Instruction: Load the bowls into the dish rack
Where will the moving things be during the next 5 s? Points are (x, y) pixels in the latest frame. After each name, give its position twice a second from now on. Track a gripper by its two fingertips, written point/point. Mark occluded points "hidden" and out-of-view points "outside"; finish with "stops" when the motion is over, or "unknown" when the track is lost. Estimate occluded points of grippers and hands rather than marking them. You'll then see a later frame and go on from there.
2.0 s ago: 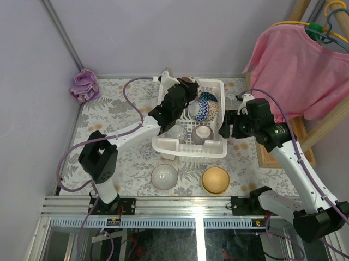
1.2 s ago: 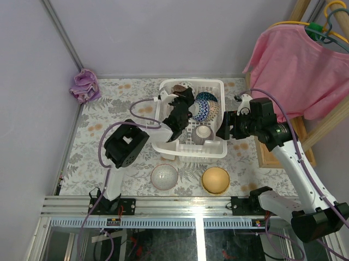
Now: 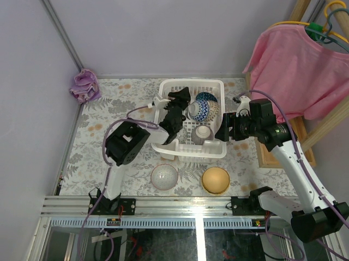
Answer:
grey bowl with red rim: (164, 177) (164, 177) (164, 177) (164, 177) (164, 177) (164, 177) (171, 168) (192, 148) (206, 134) (203, 137) (199, 142)
robot's left gripper: (180, 93)/(184, 87) (180, 84)/(186, 79) (169, 133)/(180, 131) (170, 173)/(182, 174) (169, 179)/(180, 181) (176, 182)/(178, 182) (183, 173)/(183, 173) (205, 142)/(205, 142) (211, 129)/(211, 129) (206, 131)/(206, 131) (202, 142)/(202, 142)
robot's right gripper: (215, 136)/(227, 134) (217, 132)/(230, 130) (220, 135)/(234, 133) (220, 136)/(234, 135) (220, 138)/(233, 137) (219, 139)/(232, 138) (219, 139)/(232, 138) (222, 128)/(236, 127) (230, 120)/(248, 118) (231, 119)/(249, 117) (230, 121)/(247, 119)

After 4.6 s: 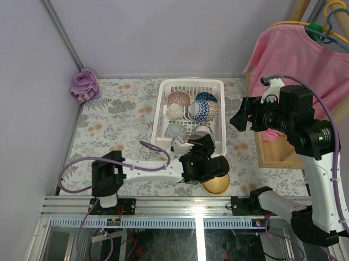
grey bowl with red rim: (202, 139) (197, 143) (195, 148) stops
robot's left gripper: (207, 135)/(207, 135) (201, 142)/(201, 142) (203, 143)/(204, 142) (203, 146)/(208, 142) (203, 149)/(213, 139) (205, 152)/(215, 140) (198, 170)/(212, 158) (187, 164)/(200, 151) (165, 164)/(182, 161) (150, 156)/(168, 152) (147, 142)/(167, 134)
robot's right gripper: (230, 120)/(248, 118) (230, 121)/(247, 119) (230, 121)/(247, 119) (229, 122)/(246, 119) (228, 122)/(245, 119) (228, 121)/(244, 119) (226, 121)/(242, 120) (224, 126)/(240, 125) (224, 135)/(240, 134) (219, 130)/(235, 131) (213, 120)/(227, 122)

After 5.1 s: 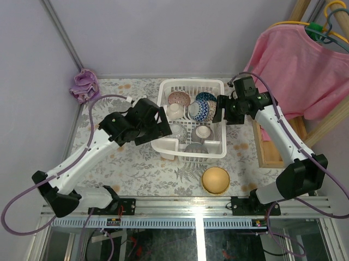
grey bowl with red rim: (196, 150) (197, 150) (197, 151) (204, 152) (207, 153) (207, 153) hidden hidden hidden hidden hidden
white dish rack: (190, 119) (190, 119) (191, 120) (196, 121) stops
robot's left gripper: (151, 139)/(170, 132) (153, 144)/(173, 138) (147, 144)/(167, 139) (145, 149)/(165, 143) (147, 145)/(167, 139) (161, 143)/(181, 142) (186, 175)/(207, 180) (202, 186)/(220, 190) (201, 190)/(216, 193) (202, 183)/(208, 184) (202, 178)/(204, 178)
robot's right gripper: (213, 121)/(227, 123) (218, 141)/(230, 143) (220, 149)/(224, 150) (229, 149)/(233, 149) (223, 121)/(233, 123) (224, 130)/(235, 131) (232, 112)/(244, 114) (236, 117)/(249, 119) (237, 117)/(250, 119) (237, 119)/(250, 120) (238, 121)/(250, 122)

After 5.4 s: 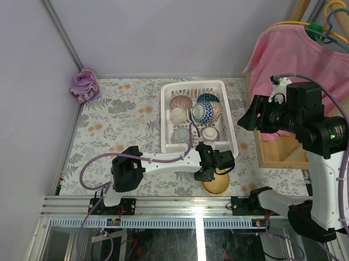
yellow bowl: (215, 180) (216, 175) (217, 171) (199, 143) (193, 131) (193, 125) (191, 124) (189, 127) (189, 129) (191, 137) (191, 128)
robot's left gripper: (201, 179)/(203, 179) (202, 178)/(202, 178) (203, 167)/(203, 167) (186, 144)/(186, 144) (173, 125)/(173, 125) (179, 125)/(179, 125) (178, 123)/(178, 123) (175, 129)/(175, 129) (175, 129)/(175, 129) (172, 125)/(175, 123) (159, 113)/(165, 109)
robot's right gripper: (238, 122)/(250, 123) (238, 123)/(250, 124) (237, 122)/(249, 124) (225, 122)/(235, 125) (213, 112)/(223, 114) (208, 116)/(219, 115) (185, 132)/(193, 127) (181, 141)/(188, 135) (181, 143)/(186, 138) (181, 142)/(181, 142) (183, 126)/(183, 126)

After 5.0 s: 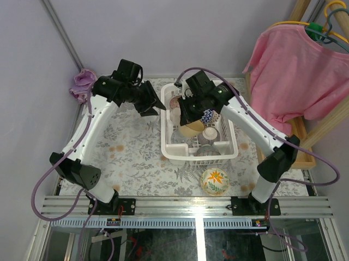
yellow bowl: (191, 127) (176, 127) (173, 123) (172, 121) (173, 122) (175, 127) (177, 130) (181, 131) (182, 131) stops
robot's left gripper: (158, 113)/(164, 109) (155, 132)/(159, 129) (157, 131)/(160, 130) (158, 134)/(161, 133) (160, 136)/(163, 135) (161, 134)/(163, 133) (161, 130)/(164, 129) (162, 129)/(164, 128) (166, 127)/(168, 127) (175, 130)/(177, 130) (175, 123)/(180, 122)
robot's right gripper: (181, 124)/(181, 124) (170, 122)/(170, 122) (173, 117)/(173, 117) (176, 111)/(176, 111) (178, 113)/(178, 113) (181, 117)/(181, 117) (185, 124)/(185, 124) (189, 124)/(190, 124) (192, 126)/(192, 127) (193, 131)/(194, 132) (192, 115)/(196, 118)

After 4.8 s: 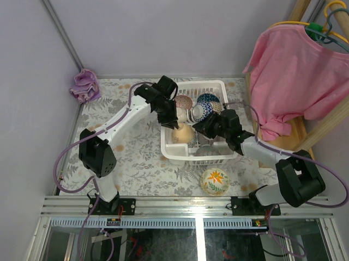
robot's left gripper: (175, 128)/(177, 127) (168, 117)/(181, 113) (162, 113)/(176, 109) (161, 116)/(175, 112) (160, 118)/(174, 114) (160, 118)/(174, 115) (159, 117)/(172, 114) (159, 116)/(172, 113) (157, 111)/(174, 106) (154, 112)/(172, 106) (152, 114)/(171, 108)
robot's right gripper: (193, 126)/(196, 128) (199, 119)/(211, 123) (205, 126)/(218, 130) (204, 110)/(216, 117) (204, 104)/(215, 110) (201, 109)/(212, 113) (199, 110)/(205, 113) (199, 111)/(206, 113) (201, 155)/(209, 151) (206, 186)/(213, 181) (203, 194)/(211, 189)

